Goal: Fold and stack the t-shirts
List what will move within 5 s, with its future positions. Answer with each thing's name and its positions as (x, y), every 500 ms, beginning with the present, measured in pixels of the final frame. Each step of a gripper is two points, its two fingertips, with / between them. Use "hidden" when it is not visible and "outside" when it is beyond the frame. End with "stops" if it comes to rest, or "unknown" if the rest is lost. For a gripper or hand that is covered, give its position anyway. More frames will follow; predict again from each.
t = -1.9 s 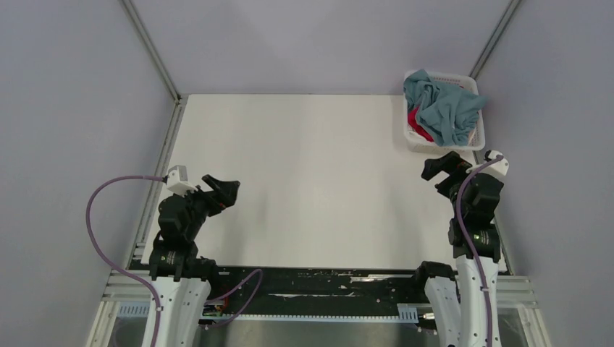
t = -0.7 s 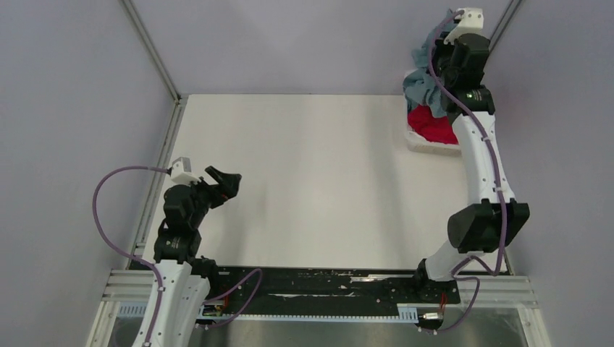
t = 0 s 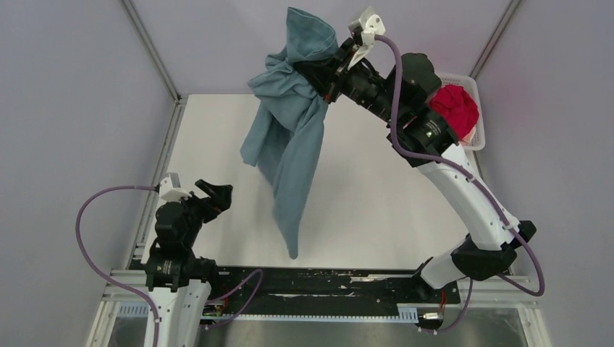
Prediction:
blue-grey t-shirt: (290, 123) (310, 217) (324, 215) (324, 215) (324, 215) (326, 215) (326, 216) (326, 217) (325, 217) (317, 171) (352, 154)
robot's left gripper: (210, 197)/(230, 185) (215, 202)/(235, 188) (228, 215)/(247, 198) (233, 195)/(253, 179) (235, 206)/(256, 194) (250, 206)/(259, 201) (257, 202)/(257, 202) (257, 202)/(257, 202) (248, 197)/(248, 197) (209, 138)/(209, 138) (152, 128)/(152, 128)
robot's right gripper: (300, 61)/(301, 60) (381, 160)/(389, 161) (385, 156)/(415, 162) (352, 148)/(379, 148) (350, 145)/(376, 145) (351, 142)/(376, 143) (342, 144)/(364, 141) (345, 148)/(358, 147) (357, 144)/(358, 144) (425, 74)/(426, 74) (522, 52)/(524, 51)

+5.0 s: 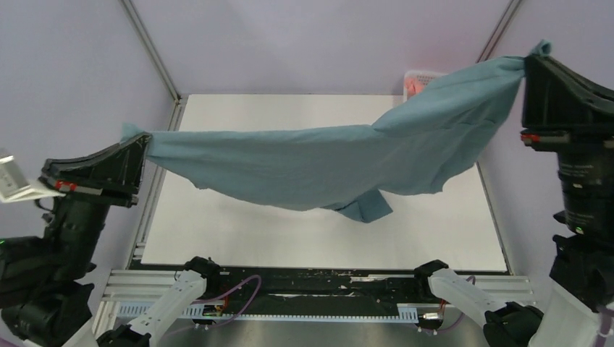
blue-grey t-shirt: (355, 153) (345, 182) (328, 202) (316, 215) (316, 214) (318, 201) (320, 180) (319, 173) stops
robot's left gripper: (147, 128)/(147, 128) (144, 94)/(144, 94) (216, 124)/(226, 121) (217, 135)/(241, 127) (235, 192)/(257, 180) (250, 182)/(270, 169) (260, 147)/(278, 134) (249, 138)/(267, 124) (211, 199)/(231, 180) (208, 227)/(223, 205) (211, 210)/(217, 202)
robot's right gripper: (533, 51)/(535, 50) outside (373, 67)/(375, 67) (354, 101)/(381, 99) (354, 165)/(380, 167) (351, 168)/(376, 173) (355, 141)/(378, 149) (356, 136)/(380, 143) (354, 167)/(381, 169) (357, 171)/(385, 173) (360, 175)/(387, 178)

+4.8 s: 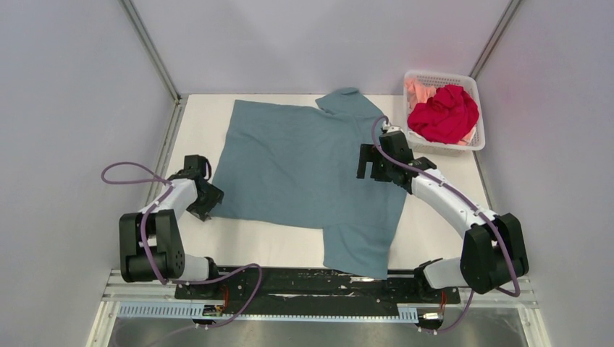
blue-grey t-shirt: (316, 173) (317, 173) (317, 173) (317, 174) (316, 174) (316, 187) (314, 179) (312, 166) (312, 162) stops
robot's left gripper: (209, 217)/(219, 202) (216, 200)/(216, 200) (216, 202)/(216, 202) (216, 208)/(216, 208) (216, 213)/(216, 213) (211, 230)/(211, 230) (213, 213)/(213, 213) (215, 184)/(215, 184) (217, 178)/(217, 178) (216, 167)/(216, 167) (216, 158)/(218, 155)
robot's right gripper: (359, 172)/(386, 175) (351, 185)/(379, 184) (348, 277)/(370, 265) (362, 273)/(378, 268) (367, 272)/(369, 271) (367, 293)/(368, 293) (363, 236)/(364, 235) (370, 188)/(371, 188) (372, 175)/(373, 175) (373, 163)/(374, 163) (372, 158)/(374, 158)

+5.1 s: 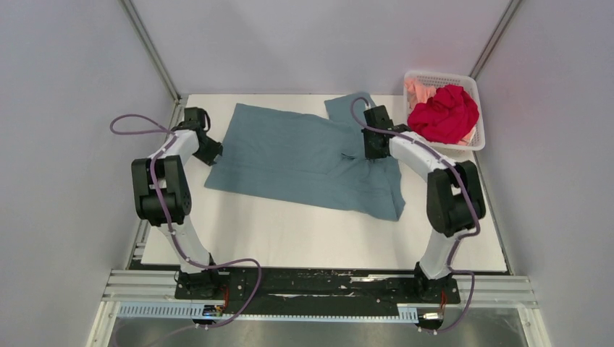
blue-grey t-shirt: (311, 157) (311, 157) (309, 155) (308, 153) (307, 151) (313, 168) (325, 194) (331, 200) stops
robot's left gripper: (214, 162)/(220, 154) (212, 157)/(227, 137) (229, 174)/(245, 157) (226, 174)/(242, 156) (232, 165)/(247, 147) (235, 186)/(250, 168) (243, 226)/(257, 206) (245, 233)/(259, 212) (232, 217)/(249, 197) (215, 186)/(231, 166) (214, 162)/(229, 143)
robot's right gripper: (372, 156)/(376, 156) (357, 150)/(384, 150) (342, 164)/(367, 166) (346, 130)/(370, 135) (344, 176)/(368, 180) (355, 196)/(378, 203) (367, 219)/(392, 230) (378, 215)/(404, 227) (366, 193)/(389, 203) (351, 162)/(373, 171) (340, 114)/(362, 120)

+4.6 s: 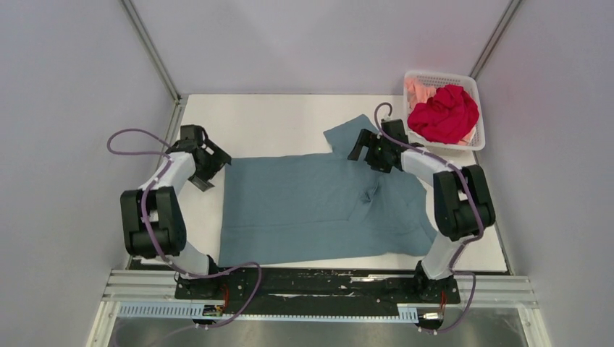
blue-grey t-shirt: (330, 202) (330, 202) (330, 202) (330, 202) (330, 202) (330, 202) (330, 202) (330, 202) (331, 204) (329, 213) (329, 222)
robot's left gripper: (213, 184)/(229, 164) (215, 161)/(229, 142) (222, 161)/(234, 149) (228, 164)/(240, 156) (237, 163)/(237, 163) (237, 163)/(237, 163) (237, 163)/(237, 163) (237, 163)/(237, 163) (236, 167)/(236, 167) (232, 189)/(232, 189) (231, 198)/(231, 198)
robot's right gripper: (349, 157)/(371, 166) (340, 113)/(362, 119) (345, 109)/(367, 114) (349, 114)/(371, 120) (350, 114)/(372, 118) (347, 113)/(369, 114) (355, 118)/(372, 118) (361, 119)/(362, 119) (371, 123)/(372, 123) (390, 145)/(391, 145) (399, 176)/(401, 176)

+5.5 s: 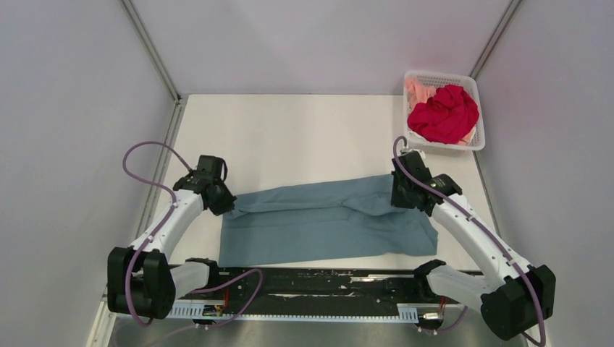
blue-grey t-shirt: (329, 222) (329, 222) (329, 222) (326, 218) (309, 187) (315, 170) (319, 167) (319, 167) (319, 167) (320, 168) (322, 177)
robot's left gripper: (232, 207)/(232, 207) (207, 225)/(228, 206) (251, 202)/(272, 189) (242, 225)/(263, 211) (252, 226)/(271, 209) (302, 220)/(322, 206) (278, 251)/(304, 243) (269, 241)/(294, 234) (273, 235)/(294, 231) (284, 233)/(284, 233) (286, 241)/(286, 241)
robot's right gripper: (396, 201)/(399, 201) (385, 230)/(416, 234) (352, 213)/(377, 219) (361, 203)/(384, 216) (331, 133)/(349, 145) (318, 103)/(332, 114) (324, 93)/(341, 102) (337, 172)/(361, 176) (339, 227)/(363, 228) (346, 242)/(356, 243) (352, 261)/(353, 261)

